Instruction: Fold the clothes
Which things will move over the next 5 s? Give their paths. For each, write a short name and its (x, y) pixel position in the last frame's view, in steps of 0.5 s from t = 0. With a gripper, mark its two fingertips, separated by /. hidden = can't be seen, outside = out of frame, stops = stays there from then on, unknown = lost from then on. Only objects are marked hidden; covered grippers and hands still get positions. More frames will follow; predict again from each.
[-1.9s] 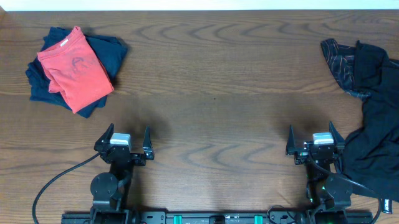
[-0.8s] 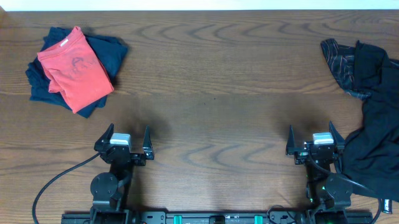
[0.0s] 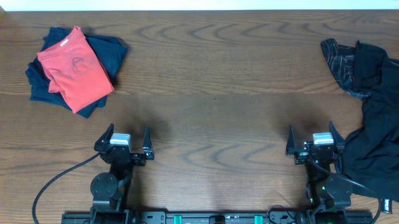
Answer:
plain black shirt: (379, 128) (379, 128) (379, 128) (379, 127) (378, 127) (378, 126) (357, 112) (307, 110) (280, 112) (280, 112) (280, 108)
black patterned jersey with logos: (377, 115) (377, 115) (377, 115) (377, 115) (377, 115) (377, 115) (363, 120) (341, 125) (330, 128) stops
robot's left gripper: (114, 126)/(148, 128) (116, 128)/(148, 129) (118, 116)/(151, 116) (128, 114)/(159, 114) (129, 114)/(159, 114) (129, 114)/(159, 114) (129, 113)/(159, 113) (129, 112)/(159, 112) (130, 111)/(160, 110) (183, 124)/(207, 123) (215, 122)/(216, 122)
robot's right gripper: (292, 126)/(328, 123) (291, 126)/(325, 125) (297, 130)/(332, 132) (323, 136)/(355, 149) (344, 150)/(355, 156) (349, 156)/(349, 156) (353, 102)/(353, 102) (258, 116)/(258, 116) (287, 99)/(309, 100) (336, 128)/(362, 143) (339, 133)/(360, 145)

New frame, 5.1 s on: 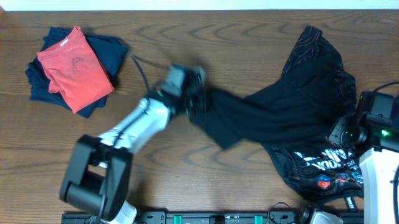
plain black shirt: (279, 107) (217, 61) (216, 65) (215, 68) stops
black patterned jersey with logos: (328, 128) (305, 123) (307, 123) (308, 123) (324, 119) (352, 121) (352, 121) (359, 132) (370, 143) stops
robot's left gripper: (211, 101)/(212, 101) (147, 36)/(174, 30) (160, 92)/(186, 86) (173, 104)/(198, 101) (172, 107)/(198, 104) (172, 107)/(198, 104) (172, 107)/(198, 104) (172, 107)/(198, 103) (172, 107)/(198, 103) (172, 106)/(198, 103) (145, 100)/(171, 92)
robot's right gripper: (336, 133)/(355, 143) (317, 129)/(337, 137) (284, 123)/(297, 123) (239, 122)/(246, 119) (305, 105)/(316, 107) (358, 111)/(372, 117) (321, 79)/(332, 81) (332, 95)/(343, 98) (378, 105)/(390, 114) (293, 74)/(309, 75) (216, 98)/(231, 95)

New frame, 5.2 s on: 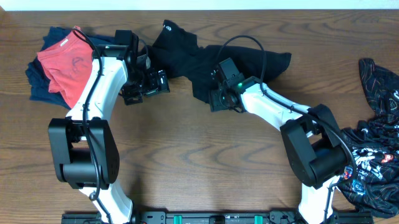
plain black shirt: (215, 68) (230, 71) (244, 73) (256, 75) (256, 76) (256, 76) (248, 67) (235, 70) (234, 71) (236, 74) (236, 78)
robot's left gripper: (143, 100)/(169, 91) (143, 100)/(169, 92) (142, 105)/(169, 97) (155, 104)/(181, 96) (189, 89)/(214, 87) (210, 102)/(229, 99) (193, 59)/(193, 59) (163, 85)/(184, 75) (202, 116)/(225, 111) (213, 124)/(238, 121) (243, 136)/(269, 138)
robot's right gripper: (212, 103)/(227, 101) (256, 80)/(256, 80) (243, 118)/(243, 118) (257, 86)/(257, 86) (292, 74)/(292, 74) (296, 75)/(296, 75) (293, 87)/(293, 87) (272, 112)/(272, 112) (278, 104)/(278, 104) (293, 129)/(311, 127) (311, 123)/(328, 124)

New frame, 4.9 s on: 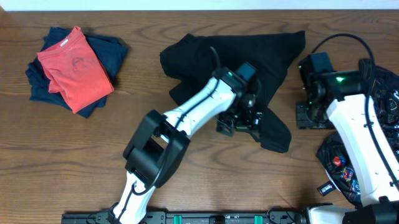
plain black shirt: (236, 78) (233, 80) (226, 86) (217, 86) (213, 87) (220, 90) (221, 90) (221, 90) (221, 90) (222, 88) (228, 76)
robot's left gripper: (236, 135)/(261, 137) (252, 136)/(256, 136) (186, 139)/(187, 139) (160, 116)/(161, 116) (175, 117)/(176, 117) (175, 117)/(175, 117) (175, 117)/(175, 117) (175, 117)/(175, 117) (175, 116)/(176, 116) (175, 117)/(176, 116) (158, 90)/(159, 90)
robot's right gripper: (306, 124)/(324, 124) (312, 120)/(328, 121) (286, 92)/(297, 91) (249, 70)/(262, 68) (258, 78)/(258, 78) (317, 112)/(322, 113) (298, 107)/(312, 111) (272, 106)/(288, 114) (275, 99)/(287, 109) (282, 108)/(282, 108) (331, 82)/(331, 82)

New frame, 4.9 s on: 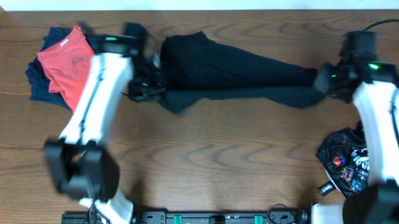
plain black shirt: (228, 75) (249, 91) (318, 130) (318, 131) (318, 131) (318, 131) (308, 125) (288, 115) stops
robot's left gripper: (162, 97)/(163, 97) (120, 64)/(121, 64) (138, 77)/(139, 77) (196, 88)/(214, 87) (256, 123)/(273, 129) (274, 135)/(291, 142) (270, 125)/(270, 125) (209, 76)/(210, 76) (176, 72)/(195, 66) (234, 119)/(253, 123) (253, 132)/(255, 133)
robot's right gripper: (325, 85)/(325, 85) (375, 71)/(375, 71) (378, 77)/(378, 77) (362, 73)/(362, 73) (361, 77)/(361, 77) (359, 81)/(359, 81) (359, 84)/(359, 84) (356, 83)/(356, 83) (340, 80)/(342, 80) (339, 84)/(342, 85) (339, 84)/(342, 86)

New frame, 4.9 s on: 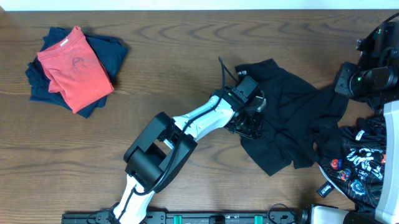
plain black shirt: (291, 116) (274, 112) (201, 86) (201, 86) (201, 86) (200, 88) (195, 88) (188, 90) (176, 93) stops
robot's left gripper: (249, 131)/(261, 136) (217, 112)/(217, 112) (135, 73)/(154, 67) (157, 117)/(177, 110) (172, 121)/(184, 117) (165, 136)/(166, 136) (140, 115)/(141, 115) (124, 109)/(124, 109) (100, 100)/(100, 100) stops
robot's right gripper: (339, 84)/(342, 86) (343, 89)/(346, 90) (340, 93)/(345, 94) (319, 115)/(326, 117) (318, 114)/(325, 116) (308, 109)/(315, 112) (274, 102)/(284, 104) (263, 102)/(273, 107) (241, 102)/(249, 106) (236, 104)/(244, 110) (238, 106)/(238, 106)

